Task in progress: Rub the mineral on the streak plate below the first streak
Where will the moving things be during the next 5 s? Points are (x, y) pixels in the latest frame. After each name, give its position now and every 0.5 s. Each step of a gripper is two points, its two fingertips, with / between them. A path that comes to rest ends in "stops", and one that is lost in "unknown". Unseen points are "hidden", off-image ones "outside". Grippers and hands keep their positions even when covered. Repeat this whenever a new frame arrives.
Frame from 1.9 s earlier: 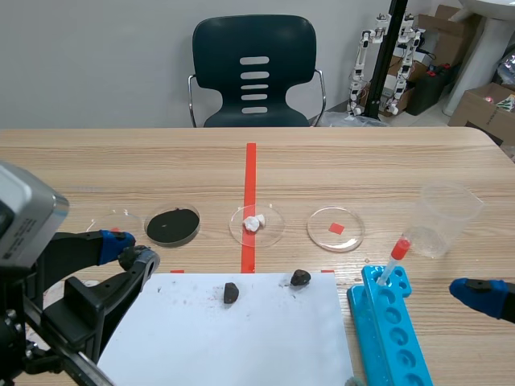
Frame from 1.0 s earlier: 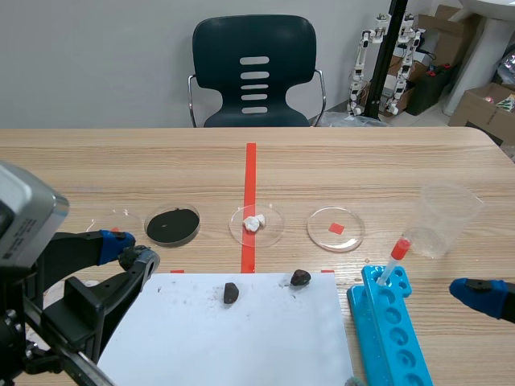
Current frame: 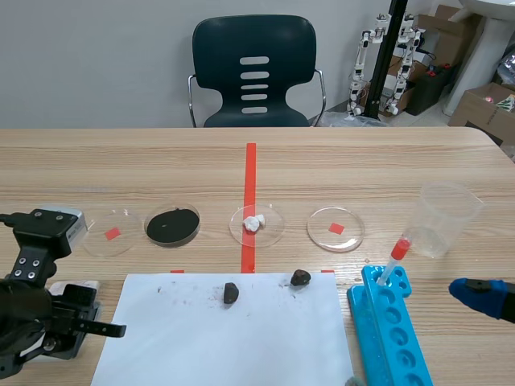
robot's left gripper: (82, 314)/(95, 315) (53, 319)/(67, 319) (59, 320)/(72, 320) (55, 332)/(68, 330) (59, 331)/(71, 330) (56, 328)/(69, 327) (44, 324)/(57, 324) (58, 330)/(71, 329) (70, 328)/(82, 326) (52, 329)/(65, 328) (82, 327)/(93, 326)

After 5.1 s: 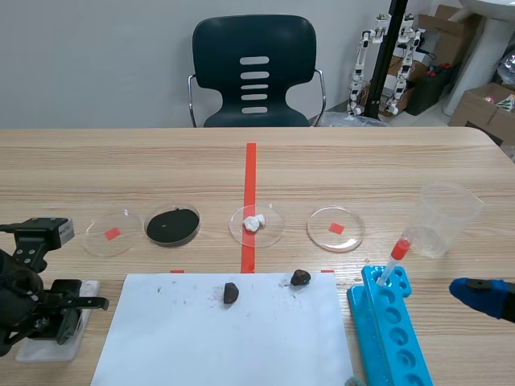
dark mineral sample: hidden hidden hidden hidden hidden hidden hidden (74, 238) (89, 249) (92, 258) (92, 259)
robot's left gripper: (67, 328)/(79, 327) (44, 326)/(57, 326) (75, 326)/(86, 326) (47, 325)/(60, 325) (55, 328)/(67, 327) (84, 317)/(95, 316) (63, 217)/(75, 218) (83, 233)/(94, 239) (95, 243)/(106, 251) (98, 249)/(109, 258) (98, 249)/(109, 258)

